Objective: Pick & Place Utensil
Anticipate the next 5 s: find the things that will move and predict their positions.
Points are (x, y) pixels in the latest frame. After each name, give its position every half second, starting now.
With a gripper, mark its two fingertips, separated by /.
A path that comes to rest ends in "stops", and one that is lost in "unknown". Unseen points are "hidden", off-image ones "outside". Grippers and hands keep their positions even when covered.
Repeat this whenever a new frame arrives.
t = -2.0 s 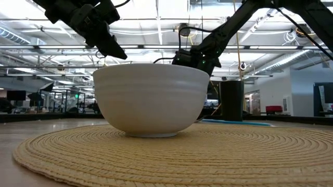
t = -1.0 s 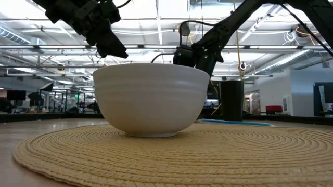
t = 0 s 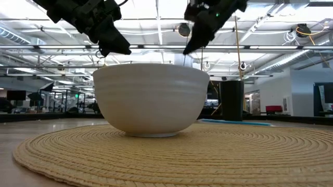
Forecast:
teal-handled utensil: (183, 52) (184, 36) (184, 37) (207, 38) (215, 35) (217, 38) (194, 37) (191, 38) (190, 40) (190, 40) (185, 37)
robot's left gripper: (131, 52)/(129, 47) (132, 51)/(131, 45) (142, 48)/(141, 42) (146, 56)/(145, 50) (154, 38)/(152, 30) (178, 36)/(177, 26) (184, 31)/(184, 21) (184, 30)/(183, 20) (185, 23)/(184, 13) (184, 19)/(184, 17) (183, 14)/(183, 12)
robot's right gripper: (183, 56)/(183, 56) (186, 40)/(186, 40) (188, 42)/(188, 42) (207, 45)/(207, 45) (225, 35)/(225, 35) (207, 37)/(207, 37) (188, 45)/(188, 45) (187, 47)/(187, 47) (188, 51)/(188, 51) (188, 53)/(188, 53) (188, 52)/(188, 54)

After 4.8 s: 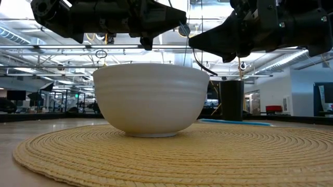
teal-handled utensil: (190, 39) (178, 33) (157, 33) (141, 37) (142, 54) hidden hidden hidden hidden hidden hidden
robot's left gripper: (184, 17)/(184, 15) (173, 4)/(172, 2) (154, 22)/(152, 20) (152, 32)/(150, 30) (152, 45)/(148, 41) (153, 58)/(149, 55) (163, 47)/(161, 44) (136, 41)/(135, 40) (108, 40)/(108, 38) (107, 46)/(106, 44) (106, 49)/(106, 48)
robot's right gripper: (188, 53)/(188, 54) (192, 46)/(191, 50) (212, 36)/(210, 40) (218, 36)/(215, 40) (219, 37)/(215, 41) (219, 37)/(215, 41) (218, 29)/(215, 33) (229, 31)/(231, 33) (227, 46)/(230, 48) (229, 61)/(233, 62) (229, 79)/(233, 80)

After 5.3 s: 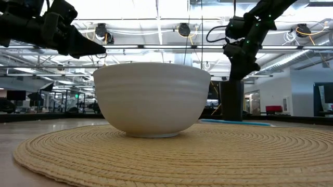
tall black cup: (232, 101) (232, 101) (232, 101) (233, 100) (232, 98) (230, 88) (227, 61) (215, 33) (214, 24) (226, 34) (235, 55)
blue straw: (235, 123) (235, 123) (235, 123) (234, 122) (228, 122) stops
robot's left gripper: (106, 50)/(106, 49) (106, 50)/(106, 49) (106, 49)/(106, 48) (107, 50)/(106, 49) (107, 50)/(106, 49) (107, 50)/(106, 49) (107, 48)/(106, 47) (107, 47)/(107, 46) (107, 43)/(107, 41) (107, 41)/(107, 39) (107, 40)/(106, 38)
robot's right gripper: (230, 81)/(234, 83) (234, 83)/(237, 84) (235, 83)/(239, 85) (235, 88)/(237, 88) (234, 87)/(234, 87) (235, 79)/(235, 79) (231, 52)/(231, 52) (221, 29)/(221, 29) (207, 15)/(207, 16) (222, 23)/(222, 23) (224, 51)/(224, 51)

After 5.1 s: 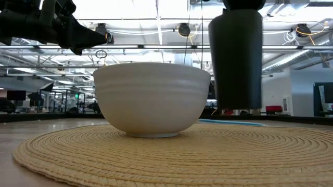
tall black cup: (237, 60) (245, 73) (244, 76) (245, 78) (245, 79) (247, 80) stops
robot's right gripper: (225, 53)/(225, 53) (232, 68)/(232, 68) (233, 65)/(233, 66) (233, 69)/(233, 69) (232, 69)/(232, 70) (234, 73)/(234, 73) (235, 71)/(234, 75) (230, 49)/(229, 55) (214, 37)/(215, 39) (197, 66)/(200, 68) (193, 91)/(197, 92)

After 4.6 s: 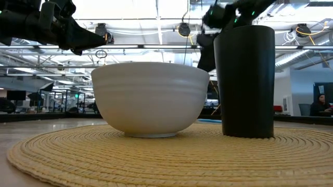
blue straw: (228, 122) (228, 122) (228, 122) (228, 122) (229, 122) (232, 122) (239, 122) (246, 122) (250, 122) (258, 104) (243, 68)
robot's right gripper: (196, 73)/(200, 75) (196, 94)/(201, 95) (197, 104)/(203, 105) (201, 114)/(207, 114) (202, 114)/(208, 114) (206, 119)/(212, 119) (214, 122)/(218, 121) (227, 125)/(228, 125) (229, 125)/(229, 125) (222, 101)/(222, 101) (213, 59)/(213, 59)

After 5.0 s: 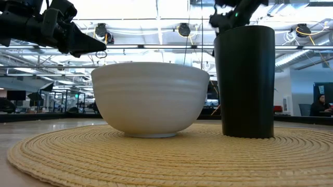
blue straw: (243, 68) (234, 49) (229, 26) (234, 10) (238, 2) (244, 12) (249, 29) (254, 44) (250, 52) (232, 51) (223, 50)
robot's left gripper: (107, 47)/(106, 46) (107, 47)/(106, 45) (107, 45)/(106, 44) (108, 43)/(107, 41) (108, 42)/(107, 40) (108, 42)/(107, 40) (108, 42)/(107, 40) (108, 42)/(107, 40) (108, 42)/(107, 40) (108, 41)/(107, 40) (108, 32)/(108, 30)
robot's right gripper: (213, 59)/(213, 59) (205, 24)/(205, 24) outside outside outside outside outside outside outside outside (240, 5)/(235, 13)

